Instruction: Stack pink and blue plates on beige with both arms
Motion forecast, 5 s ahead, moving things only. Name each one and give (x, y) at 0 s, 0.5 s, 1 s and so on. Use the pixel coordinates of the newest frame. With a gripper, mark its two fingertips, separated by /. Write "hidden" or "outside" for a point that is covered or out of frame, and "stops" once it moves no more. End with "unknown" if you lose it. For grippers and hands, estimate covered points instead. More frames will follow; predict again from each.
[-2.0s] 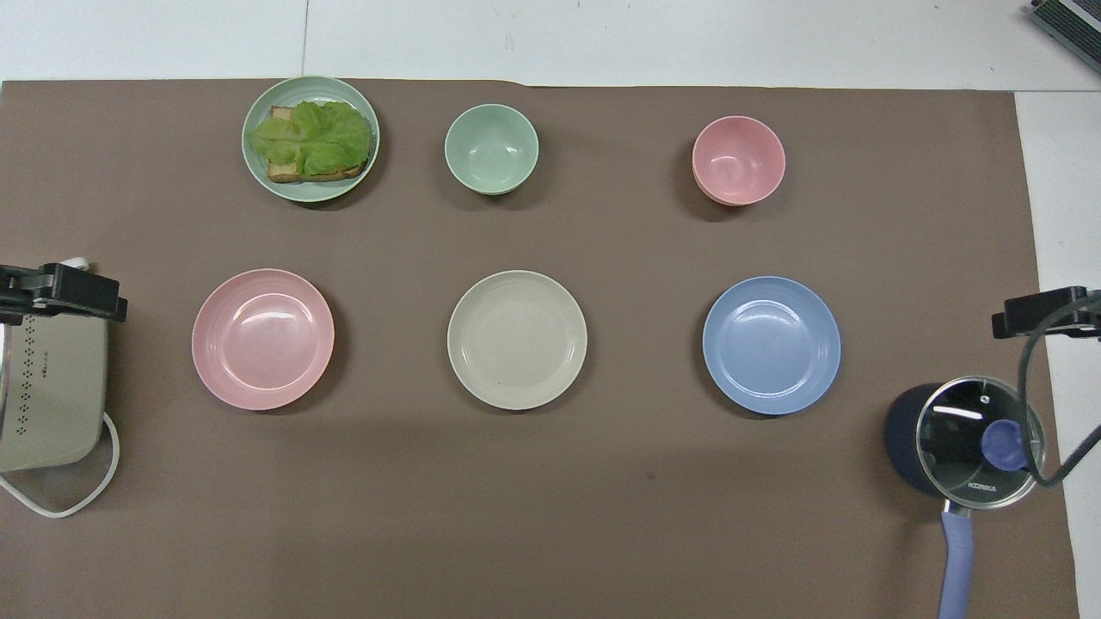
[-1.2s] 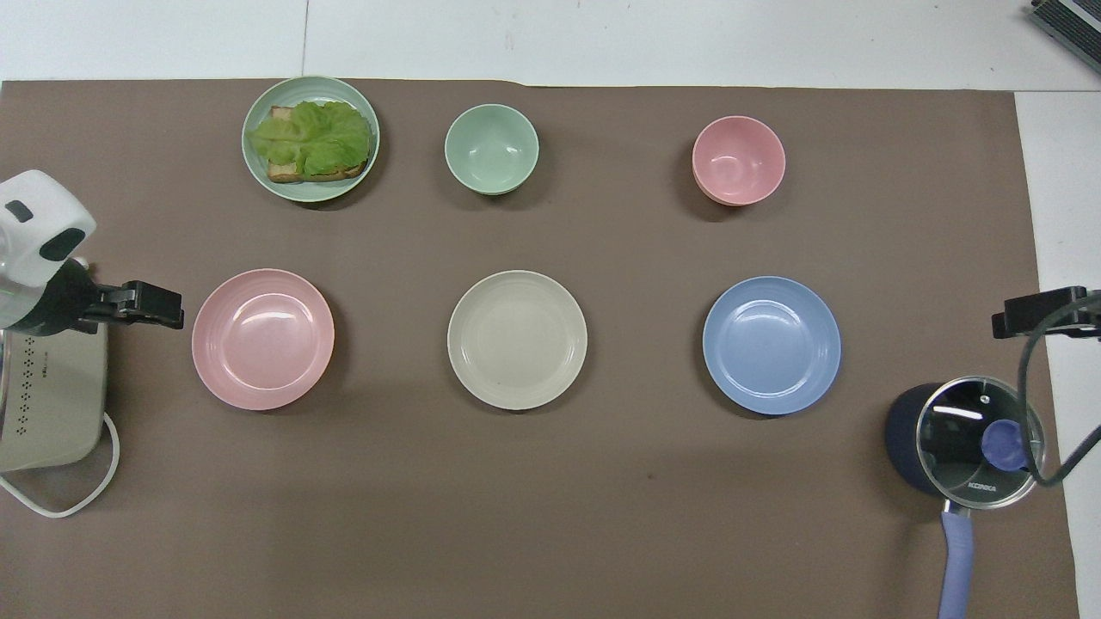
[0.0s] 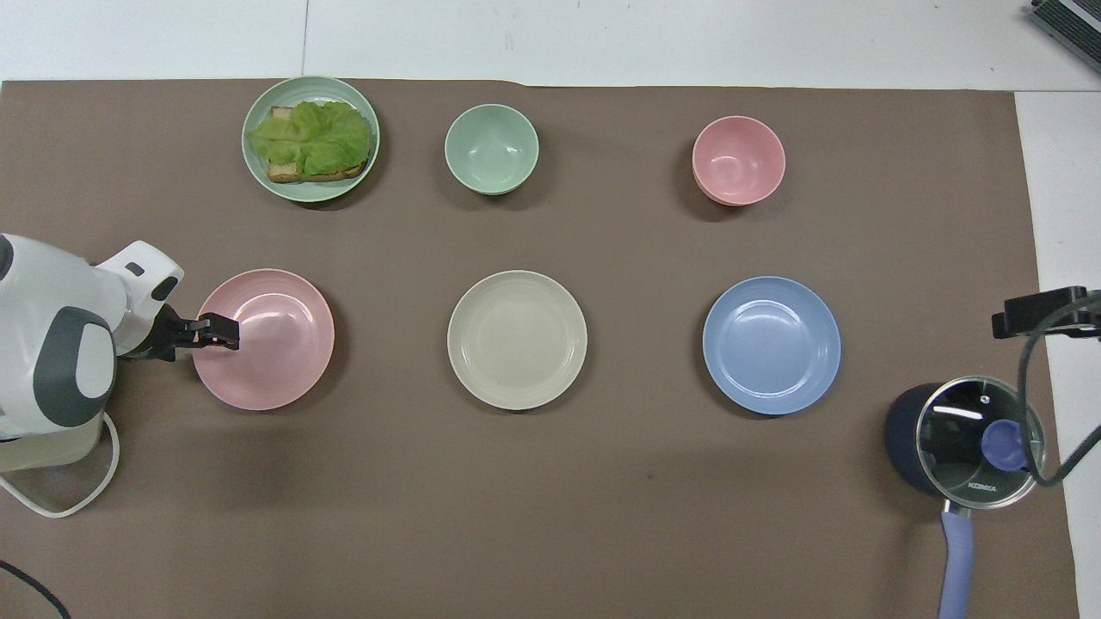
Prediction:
pink plate: (263, 339) (273, 337) (273, 335) (268, 318) (327, 308) (437, 297) (520, 320) (520, 332) stops
robot's left gripper: (231, 340)/(170, 351) (212, 345)/(203, 347) (201, 342)/(198, 343) (188, 328)/(184, 329) (310, 316)/(306, 318) (415, 322)/(411, 324) (453, 342)/(449, 344) (456, 351)/(452, 353) (473, 337)/(425, 358) (422, 304)/(361, 323) (278, 283)/(209, 292)
robot's right gripper: (1098, 329)/(1000, 326) (1098, 329)/(1000, 326) (1098, 329)/(1000, 326) (1098, 329)/(1000, 326) (1098, 329)/(1000, 326) (1098, 329)/(1000, 326) (1098, 329)/(1000, 326) (1099, 329)/(1001, 326) (1097, 310)/(998, 307) (983, 297)/(902, 297) (906, 292)/(839, 294)

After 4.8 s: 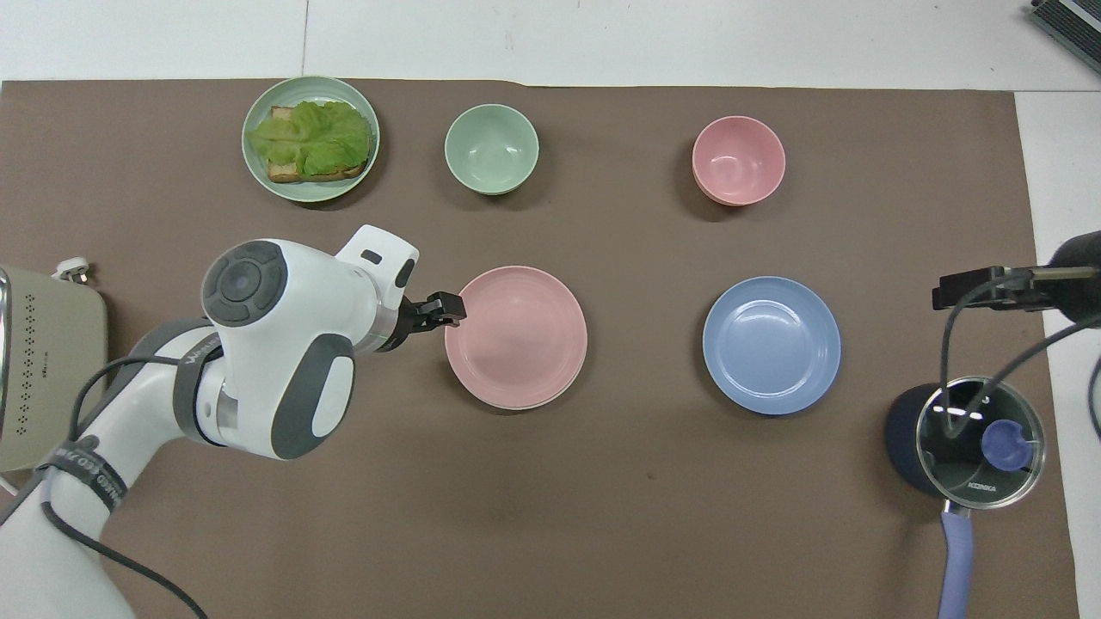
blue plate: (771, 346) (771, 346) (770, 346) (770, 340) (765, 304) (692, 285) (565, 296) (519, 310) (513, 311) (513, 317) (515, 332)
robot's left gripper: (335, 282)/(270, 297) (199, 289)/(122, 292) (177, 294)/(89, 290) (157, 293)/(64, 291) (135, 292)/(41, 293) (135, 292)/(40, 293) (135, 292)/(41, 293) (155, 293)/(61, 291) (162, 294)/(69, 291) (149, 293)/(55, 292) (149, 293)/(55, 292)
robot's right gripper: (927, 289)/(856, 290) (872, 315)/(812, 319) (863, 330)/(811, 333) (829, 334)/(821, 334) (848, 294)/(845, 294) (764, 267)/(760, 267) (630, 291)/(627, 291) (592, 302)/(589, 302) (583, 305)/(580, 305) (592, 310)/(576, 311) (615, 297)/(563, 300)

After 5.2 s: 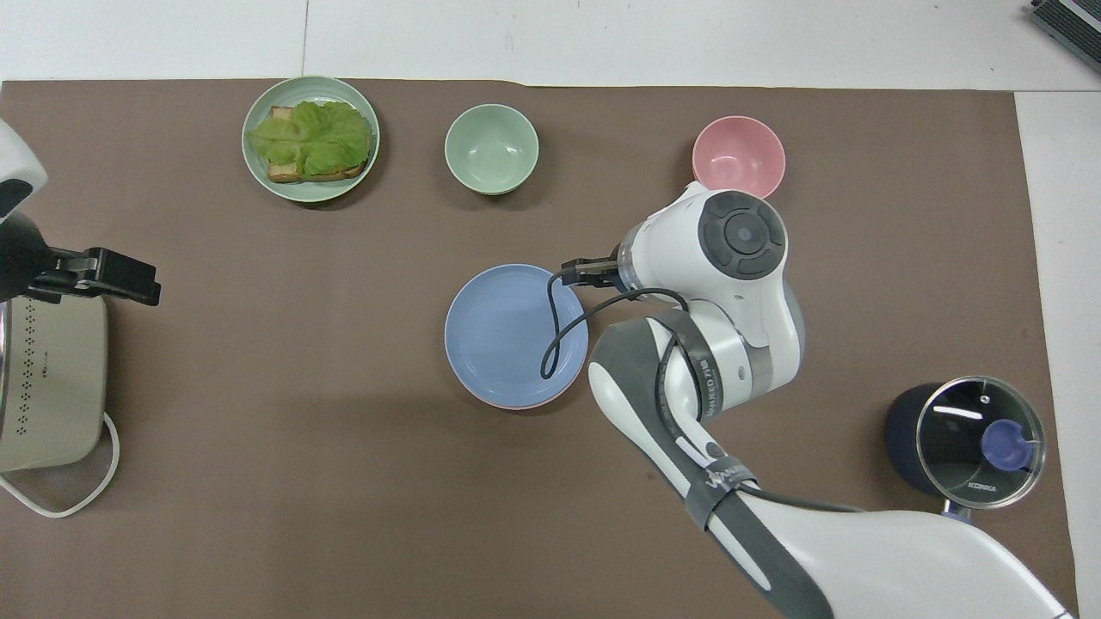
robot's right gripper: (647, 273)/(585, 275) (734, 236)/(666, 233) (810, 228)/(734, 220) (903, 245)/(821, 230) (1007, 285)/(915, 264) (1089, 323)/(993, 301) (1084, 325)/(988, 304) (1086, 326)/(991, 305) (1098, 325)/(1002, 308) stops

